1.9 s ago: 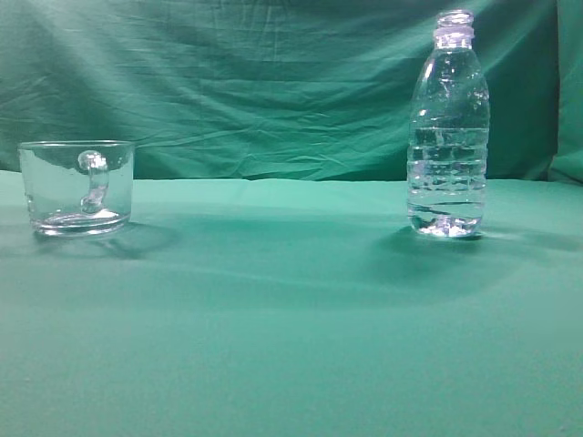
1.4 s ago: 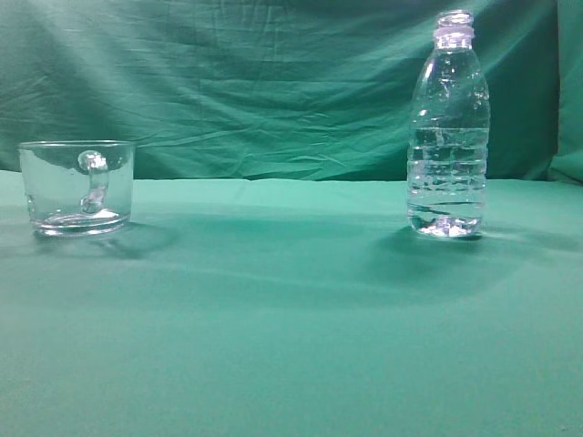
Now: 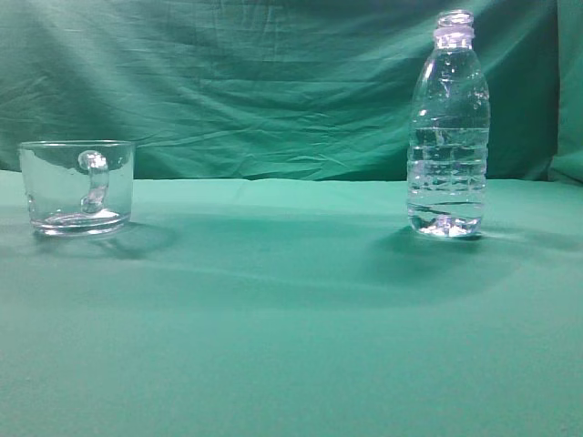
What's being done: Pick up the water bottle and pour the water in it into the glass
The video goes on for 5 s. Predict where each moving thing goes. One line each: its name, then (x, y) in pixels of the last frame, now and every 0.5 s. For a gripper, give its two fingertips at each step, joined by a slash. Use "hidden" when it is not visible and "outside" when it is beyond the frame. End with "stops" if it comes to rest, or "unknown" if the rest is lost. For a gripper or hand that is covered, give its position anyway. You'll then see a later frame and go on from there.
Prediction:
clear plastic water bottle: (449, 130) (449, 130) (449, 130) (446, 131) (444, 131) (441, 133) (385, 71) (294, 39) (213, 63) (184, 93) (183, 99)
robot's right gripper: outside (515, 37)/(562, 41) (436, 115)/(514, 120) (399, 156)/(470, 162) (397, 156)/(450, 160) (404, 159)/(440, 160) (352, 108)/(385, 107) (278, 52)/(304, 45) (198, 97)/(217, 82) (181, 150)/(191, 127) (197, 143)/(197, 118)

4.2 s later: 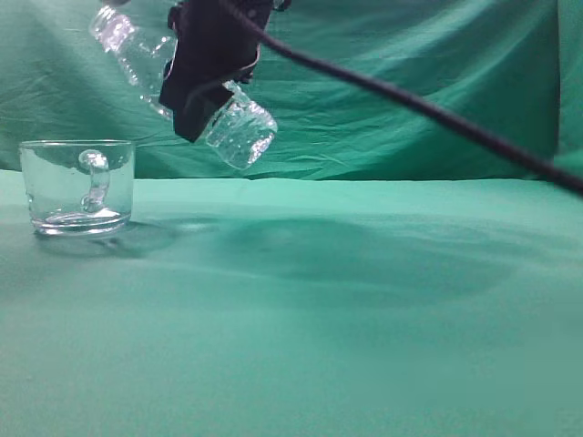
clear plastic water bottle: (185, 90) (184, 95) (182, 101) (183, 95) (182, 92) (180, 93) (213, 44) (316, 10) (433, 27) (461, 90) (447, 127)
robot's right gripper: (190, 126)/(206, 107) (184, 150)/(191, 127) (203, 136)/(200, 110) (208, 120)/(198, 93) (205, 115)/(196, 90) (198, 122)/(200, 98) (206, 94)/(227, 79) (282, 25)/(309, 24) (408, 40)/(433, 46) (420, 139)/(444, 140) (402, 151)/(438, 157)

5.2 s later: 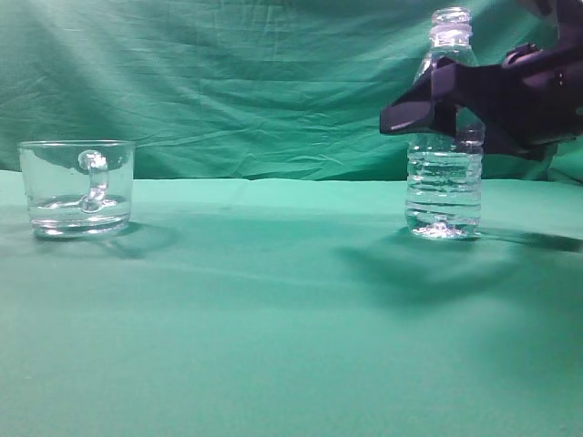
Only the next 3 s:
robot's right gripper: (395, 135)/(444, 148) outside outside stops

